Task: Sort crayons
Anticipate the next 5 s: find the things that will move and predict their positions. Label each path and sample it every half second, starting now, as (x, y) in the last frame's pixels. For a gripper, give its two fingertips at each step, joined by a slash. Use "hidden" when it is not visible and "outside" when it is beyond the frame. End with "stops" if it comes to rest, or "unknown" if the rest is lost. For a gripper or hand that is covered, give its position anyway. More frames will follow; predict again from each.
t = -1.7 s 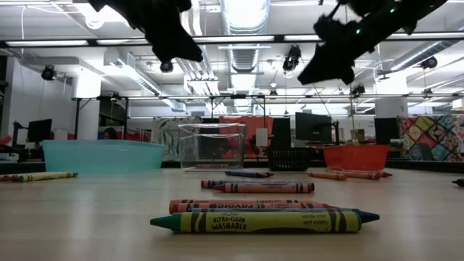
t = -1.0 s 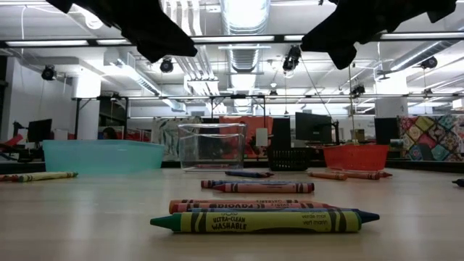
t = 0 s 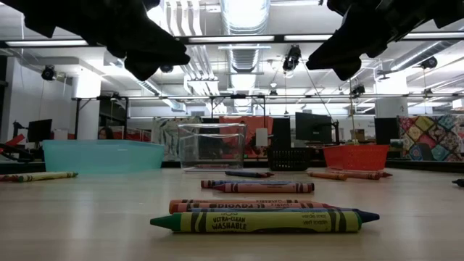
robot's left gripper: (186, 60)/(183, 53) (106, 131)/(107, 128) (68, 148)/(72, 147) (69, 148)/(75, 149) (61, 162)/(68, 166) (62, 166)/(68, 169) (66, 165)/(72, 168) (66, 168)/(72, 171) (68, 174)/(75, 177) (60, 169)/(67, 172) (62, 172)/(69, 176)
robot's right gripper: (310, 62)/(308, 65) (307, 63)/(305, 66) (307, 52)/(306, 56) (307, 46)/(306, 49) stops

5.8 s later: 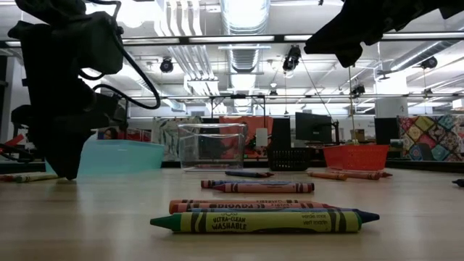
green crayon: (43, 177) (38, 177) (37, 177) (37, 177) (41, 175) (57, 168) (72, 160) (139, 68) (200, 1) (212, 3) (218, 5)
robot's left gripper: (62, 175)/(69, 178) (47, 165)/(53, 168) (46, 172)/(53, 176) (58, 173)/(65, 175) (47, 170)/(52, 174) (51, 179)/(55, 182) (75, 167)/(75, 167) (177, 39)/(177, 39) outside outside outside
robot's right gripper: (306, 47)/(305, 51) (305, 49)/(304, 52) (305, 49)/(304, 52) (305, 49)/(304, 52) (304, 49)/(304, 52) (305, 49)/(304, 52) (305, 49)/(304, 52) (289, 44)/(289, 47) (248, 6)/(248, 10) outside/(236, 2) (233, 2)/(235, 10)

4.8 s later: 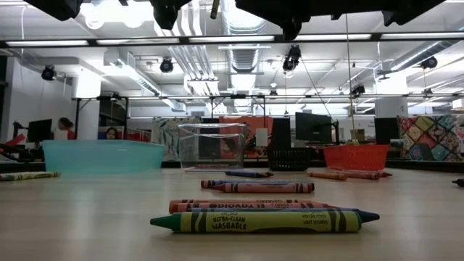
green crayon: (216, 4) (222, 7) (221, 7) (222, 9) (257, 53) (273, 99) (277, 129) (284, 153) (286, 164) hidden hidden
robot's left gripper: outside outside outside outside outside (197, 2)/outside (194, 8)/outside (194, 8)/outside (193, 11)/(198, 2) (189, 33)/(193, 26) (193, 44)/(197, 38)
robot's right gripper: (235, 1)/(235, 5) outside/(230, 9) (211, 6)/(215, 14) (215, 9)/(215, 10) (251, 56)/(251, 57) (273, 107)/(273, 107) (276, 132)/(277, 132) (288, 151)/(289, 151) (285, 152)/(292, 151) (274, 104)/(280, 106) (284, 71)/(287, 74)

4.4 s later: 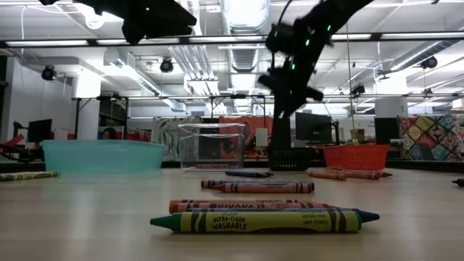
red crayon: (367, 173) (367, 173) (367, 173) (367, 173) (367, 173) (368, 173) (368, 173) (343, 150) (281, 91) (239, 76) (217, 102)
robot's left gripper: (190, 30)/(194, 23) (192, 42)/(196, 36) (196, 37)/(200, 30) (198, 30)/(202, 23) (199, 25)/(204, 17) (199, 26)/(204, 18) (199, 27)/(203, 20) (194, 19)/(199, 11) (180, 8)/outside (177, 6)/outside (170, 6)/outside
robot's right gripper: (275, 117)/(281, 118) (281, 74)/(285, 77) (310, 74)/(312, 77) (360, 130)/(364, 130) (353, 152)/(357, 152) (356, 166)/(361, 165) (363, 185)/(365, 184) (343, 155)/(343, 155) (275, 85)/(275, 85) (231, 66)/(231, 66) (213, 102)/(213, 102)

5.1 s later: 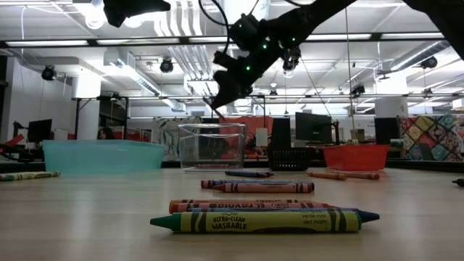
red crayon: (214, 109) (215, 118) (216, 128) (215, 131) (211, 132) (212, 146) (212, 163) stops
robot's left gripper: (169, 6)/outside (168, 6)/outside (168, 9)/(170, 0) (168, 11)/(170, 2) (168, 10)/(170, 0) (168, 9)/(170, 0) (168, 10)/(170, 1) (168, 10)/(170, 0) (169, 12)/(172, 3) (180, 21)/(183, 11) (185, 23)/(189, 13)
robot's right gripper: (211, 107)/(211, 107) (212, 127)/(212, 127) (212, 130)/(212, 130) (207, 128)/(207, 128) (207, 129)/(207, 129) (211, 138)/(211, 138) (210, 138)/(211, 138) (211, 119)/(212, 119) (243, 76)/(244, 77) (281, 51)/(281, 54) (362, 85)/(362, 88)

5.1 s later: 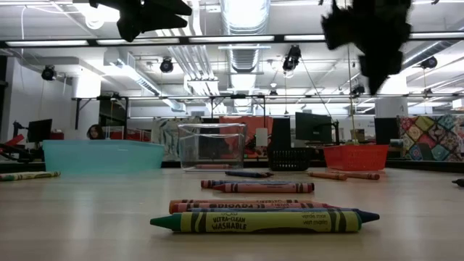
robot's left gripper: (186, 23)/(190, 13) (186, 23)/(190, 14) (186, 23)/(190, 15) (191, 17)/(194, 17) (195, 27)/(198, 25) (192, 44)/(196, 46) (192, 50)/(197, 49) (193, 48)/(196, 49) (192, 52)/(195, 54) (191, 55)/(193, 57) (190, 56)/(193, 58)
robot's right gripper: (377, 94)/(377, 96) outside (459, 153)/(456, 153) (325, 102)/(326, 103) (312, 113)/(314, 114) (299, 131)/(301, 131) (287, 104)/(289, 106) (309, 105)/(311, 108) (316, 129)/(319, 131) (314, 153)/(318, 154) (306, 174)/(313, 174)

